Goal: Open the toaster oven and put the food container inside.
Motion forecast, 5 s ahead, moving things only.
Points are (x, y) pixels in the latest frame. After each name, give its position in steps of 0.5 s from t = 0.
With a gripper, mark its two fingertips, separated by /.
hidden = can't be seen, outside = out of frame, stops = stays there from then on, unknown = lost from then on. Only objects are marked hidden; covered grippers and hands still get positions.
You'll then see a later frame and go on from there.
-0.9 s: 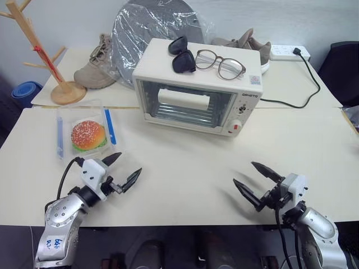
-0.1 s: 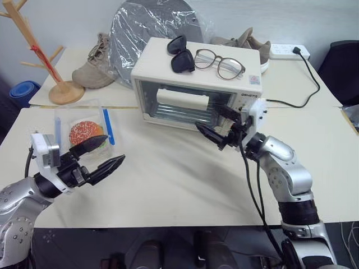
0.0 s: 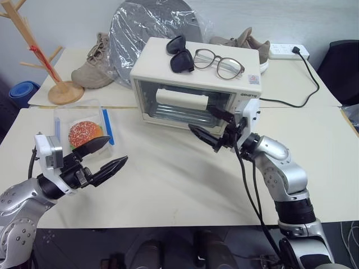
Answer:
toaster oven glass door with white handle: (183, 105) (177, 126) (177, 136) (178, 142) (179, 147) stops
clear food container with blue clips holding a burger: (85, 131) (85, 131) (85, 131) (85, 131) (85, 131) (87, 129) (89, 128) (98, 127) (108, 138) (149, 135) (181, 130)
left gripper: (111, 137)/(128, 156) (106, 107)/(115, 114) (107, 116)/(117, 122) (110, 135)/(123, 143) (89, 165)/(111, 171) (89, 155)/(103, 160) (89, 146)/(96, 149) (83, 139)/(87, 141) (77, 129)/(79, 131) (117, 119)/(119, 121) (151, 115)/(153, 117)
right gripper: (206, 106)/(188, 124) (198, 139)/(189, 166) (209, 142)/(200, 171) (224, 138)/(214, 167) (234, 133)/(223, 164) (229, 139)/(219, 170) (224, 144)/(216, 176) (225, 149)/(217, 179) (228, 151)/(220, 180) (242, 158)/(230, 185) (248, 161)/(232, 186)

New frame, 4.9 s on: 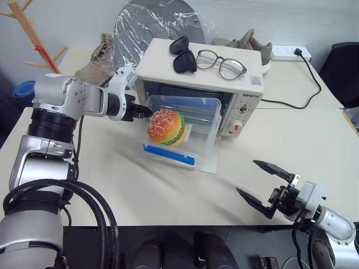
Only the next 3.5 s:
toaster oven glass door with white handle: (179, 147) (179, 147) (179, 147) (179, 147) (179, 147) (179, 147) (179, 147) (182, 110)
clear food container with blue clips holding a burger: (181, 129) (184, 131) (187, 133) (189, 116) (188, 101) (185, 99) (182, 100) (181, 100)
left gripper: (150, 110)/(153, 113) (151, 131)/(153, 134) (153, 152)/(154, 155) (169, 131)/(170, 133) (170, 114)/(172, 116) (147, 127)/(151, 132) (119, 140)/(126, 162) (99, 131)/(114, 150)
right gripper: (253, 160)/(236, 187) (228, 164)/(219, 179) (203, 167)/(202, 171) (203, 143)/(202, 145) (200, 122)/(199, 124) (211, 128)/(210, 130) (220, 152)/(219, 154) (225, 109)/(224, 112)

